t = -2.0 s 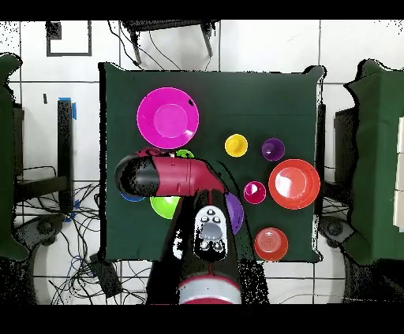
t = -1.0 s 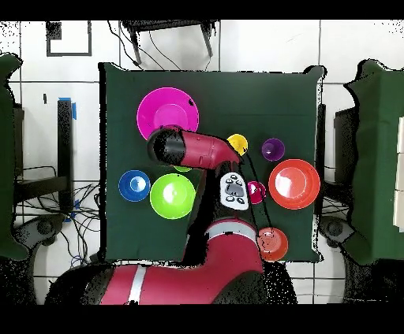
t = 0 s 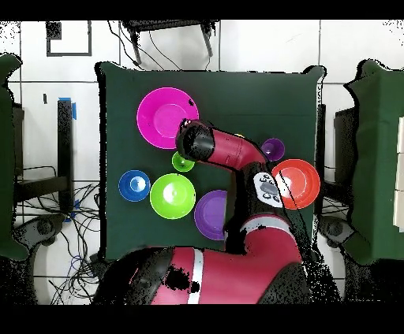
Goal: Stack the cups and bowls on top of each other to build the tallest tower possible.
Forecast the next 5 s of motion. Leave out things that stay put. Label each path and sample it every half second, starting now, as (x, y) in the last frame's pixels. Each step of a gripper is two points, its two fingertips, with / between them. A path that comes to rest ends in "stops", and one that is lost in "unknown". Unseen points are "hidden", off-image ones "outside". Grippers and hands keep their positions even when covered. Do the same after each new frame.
gripper: (192, 124)/(204, 127) (189, 127)/(200, 130) (187, 127)/(197, 130) (184, 125)/(195, 128) (185, 120)/(196, 124) (186, 119)/(197, 122) (190, 119)/(201, 122) (190, 117)/(202, 120) stops

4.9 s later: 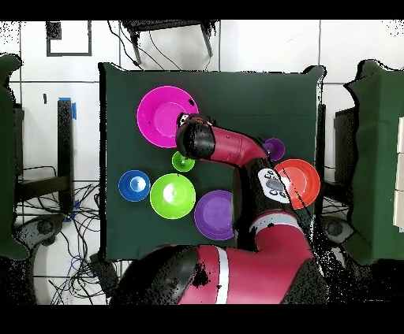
large pink bowl: (168, 117) (164, 116) (164, 116) (164, 115) (164, 114) (165, 110) (170, 108) (179, 101) (187, 90) (199, 77) (215, 68)
gripper: (189, 115)/(201, 118) (194, 117)/(194, 117) (194, 117)/(194, 117) (194, 116)/(194, 116) (194, 115)/(194, 115) (189, 108)/(189, 108) (186, 103)/(186, 103) (192, 98)/(192, 98) (200, 84)/(200, 84) (212, 68)/(212, 68) (229, 63)/(229, 63)

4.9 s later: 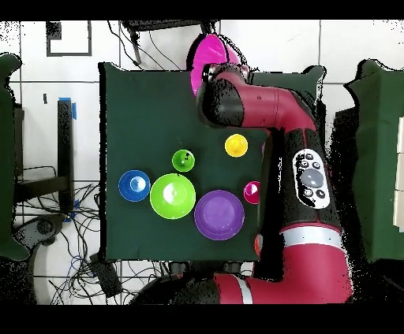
large pink bowl: (214, 67) (221, 75) (230, 73) (249, 69) (249, 69) (229, 77) (218, 79) (234, 82) (248, 82) (255, 79) (256, 76)
gripper: (229, 63)/(229, 63) (232, 68)/(232, 68) (244, 65)/(244, 65) (266, 60)/(266, 60) (258, 60)/(258, 60) (231, 69)/(231, 69) (228, 73)/(228, 73) (244, 76)/(244, 76) (256, 77)/(256, 77) (264, 74)/(264, 74) (267, 72)/(267, 72)

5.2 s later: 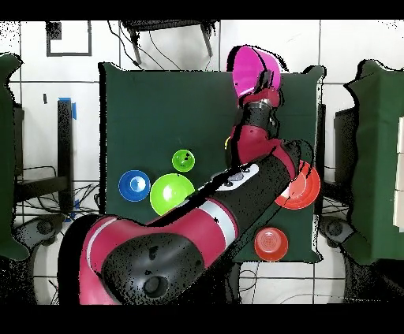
large pink bowl: (256, 75) (258, 79) (261, 82) (260, 81) (257, 79) (252, 78) (250, 79) (249, 80) (246, 81) (242, 82) (240, 83)
gripper: (267, 72)/(267, 72) (265, 74)/(265, 74) (274, 79)/(274, 79) (276, 79)/(276, 79) (268, 76)/(268, 76) (250, 73)/(250, 73) (242, 73)/(242, 73) (240, 77)/(240, 77) (236, 79)/(236, 79) (228, 79)/(228, 79) (225, 79)/(225, 79)

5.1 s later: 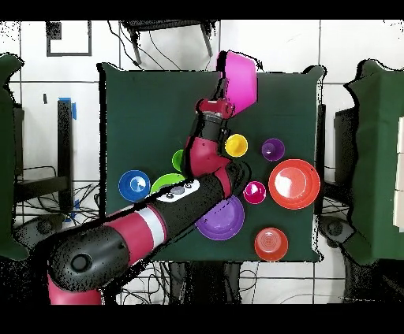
large pink bowl: (240, 83) (238, 84) (236, 83) (231, 81) (221, 84) (220, 84) (220, 83) (220, 83) (219, 84) (218, 87) (219, 89)
gripper: (224, 78)/(224, 78) (220, 79)/(220, 79) (218, 76)/(218, 76) (209, 73)/(209, 73) (210, 89)/(210, 89) (214, 85)/(226, 87) (214, 84)/(226, 86) (214, 83)/(226, 86) (214, 84)/(225, 87) (213, 87)/(225, 90) (215, 88)/(226, 92)

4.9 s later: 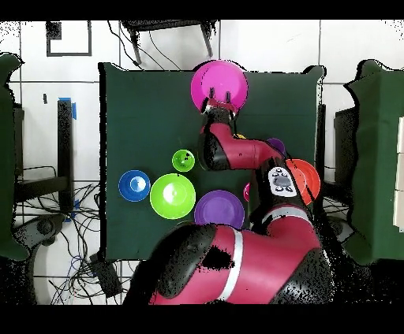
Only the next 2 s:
large pink bowl: (220, 89) (218, 91) (215, 97) stops
gripper: (215, 88)/(226, 92) (213, 92)/(224, 95) (208, 98)/(220, 101) (203, 102)/(215, 106) (203, 99)/(215, 103)

